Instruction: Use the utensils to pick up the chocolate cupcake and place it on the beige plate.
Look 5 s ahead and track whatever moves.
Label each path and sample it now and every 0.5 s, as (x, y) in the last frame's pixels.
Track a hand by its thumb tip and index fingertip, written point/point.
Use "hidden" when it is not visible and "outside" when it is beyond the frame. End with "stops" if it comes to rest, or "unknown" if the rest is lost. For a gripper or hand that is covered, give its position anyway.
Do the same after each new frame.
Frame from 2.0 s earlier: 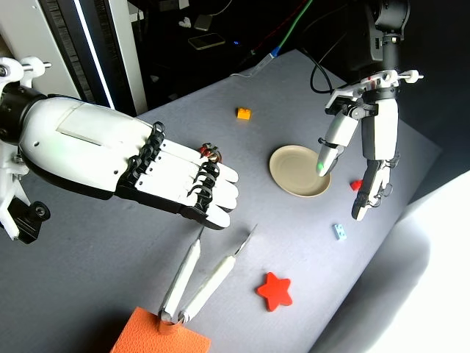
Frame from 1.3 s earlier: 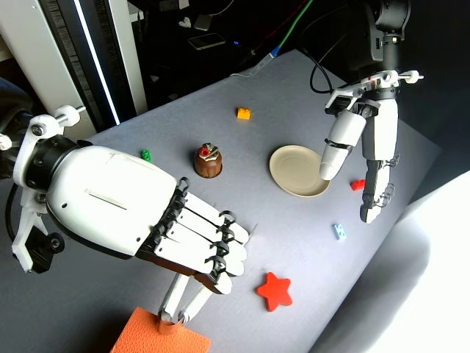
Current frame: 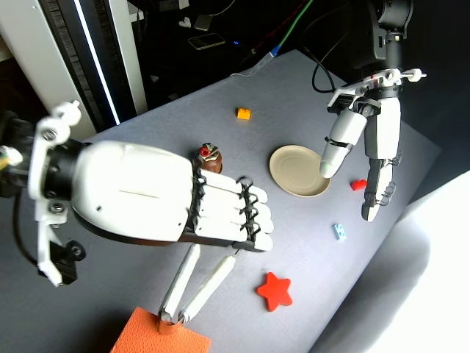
left robot hand: (202, 195)/(265, 197) (208, 204)/(272, 218) (215, 191)/(279, 202) (221, 178)/(285, 187) (211, 206)/(274, 218) (210, 239)/(274, 253) (195, 250)/(257, 263) (191, 255)/(254, 270) (187, 258)/(244, 272) (186, 258)/(241, 270) (186, 257)/(240, 266)

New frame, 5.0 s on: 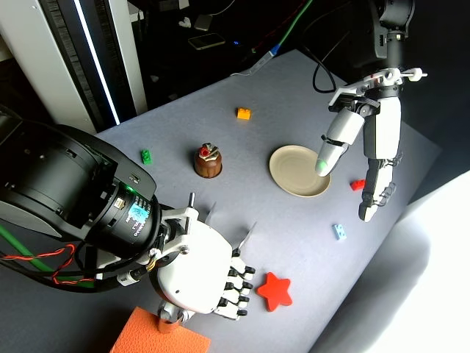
white-handled metal tongs: (201, 274) (200, 273) (198, 272) (194, 271) (193, 272) (190, 273) (188, 275) (188, 272) (190, 263) (184, 238) (178, 213)
orange textured block: (159, 343) (156, 342) (154, 341) (152, 342) (152, 343) (150, 346) stops
left robot hand: (186, 257)/(240, 266) (184, 257)/(236, 270) (184, 257)/(231, 270) (183, 257)/(220, 268) (182, 258)/(216, 267) (180, 259)/(213, 270) (178, 261)/(210, 272) (178, 258)/(210, 268) (180, 249)/(213, 259) (174, 223)/(209, 235) (168, 197)/(204, 211)

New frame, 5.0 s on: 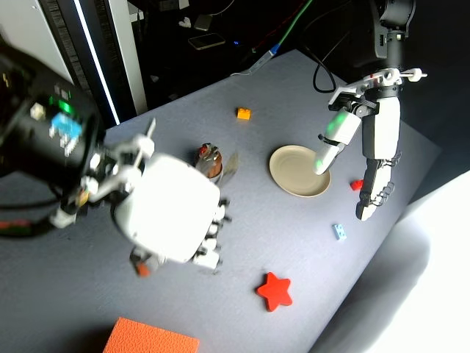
white-handled metal tongs: (178, 213) (178, 195) (179, 186) (179, 182) (179, 182) (178, 184) (179, 183) (181, 186) (183, 191) (184, 197) (184, 196)
left robot hand: (168, 197)/(204, 211) (169, 179)/(202, 191) (169, 170)/(202, 181) (169, 166)/(201, 176) (169, 167)/(201, 177) (167, 169)/(200, 179) (169, 170)/(201, 180) (170, 172)/(201, 182) (172, 178)/(202, 188) (173, 184)/(203, 194) (173, 184)/(203, 194)

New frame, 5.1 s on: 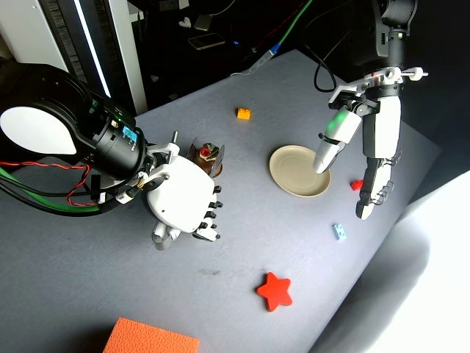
white-handled metal tongs: (184, 196) (184, 198) (183, 198) (182, 198) (183, 198) (187, 200) (204, 215) (243, 215) (292, 206) (297, 190) (289, 198)
chocolate cupcake: (208, 162) (208, 162) (208, 162) (206, 161) (204, 160) (208, 161) (234, 170) hidden hidden (314, 144) (304, 156)
left robot hand: (173, 184)/(203, 194) (173, 185)/(205, 196) (172, 185)/(204, 196) (172, 185)/(201, 196) (173, 185)/(198, 195) (177, 187)/(202, 198) (193, 201)/(222, 216) (232, 202)/(261, 216) (282, 196)/(312, 206) (287, 180)/(316, 190) (279, 189)/(307, 199)

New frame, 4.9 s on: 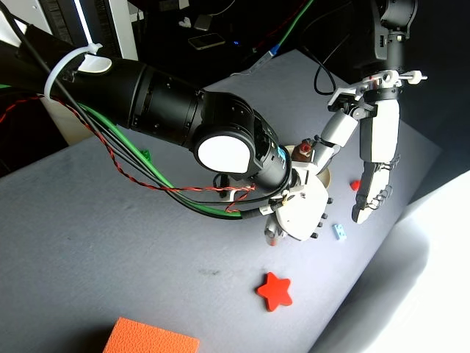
white-handled metal tongs: (289, 198) (292, 199) (292, 204) (285, 208) (285, 207) (286, 207) stops
chocolate cupcake: (304, 156) (305, 158) (305, 163) (297, 167) stops
left robot hand: (278, 189)/(306, 199) (281, 190)/(310, 199) (282, 193)/(311, 203) (275, 198)/(302, 207) stops

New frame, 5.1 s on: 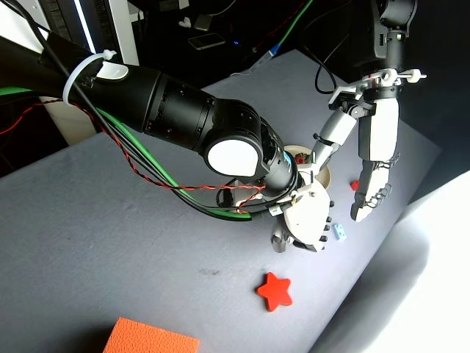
white-handled metal tongs: (289, 205) (289, 205) (290, 204) (290, 202) (291, 198) (290, 193) (289, 191) (283, 187) (268, 182) (230, 195) (201, 205)
left robot hand: (278, 196)/(311, 204) (278, 196)/(311, 204) (277, 195)/(312, 204) (277, 194)/(313, 204) (277, 191)/(315, 202) (277, 187)/(316, 198) (276, 186)/(315, 198) (269, 180)/(312, 194) (252, 172)/(297, 187) (217, 180)/(263, 198) (189, 186)/(235, 207)

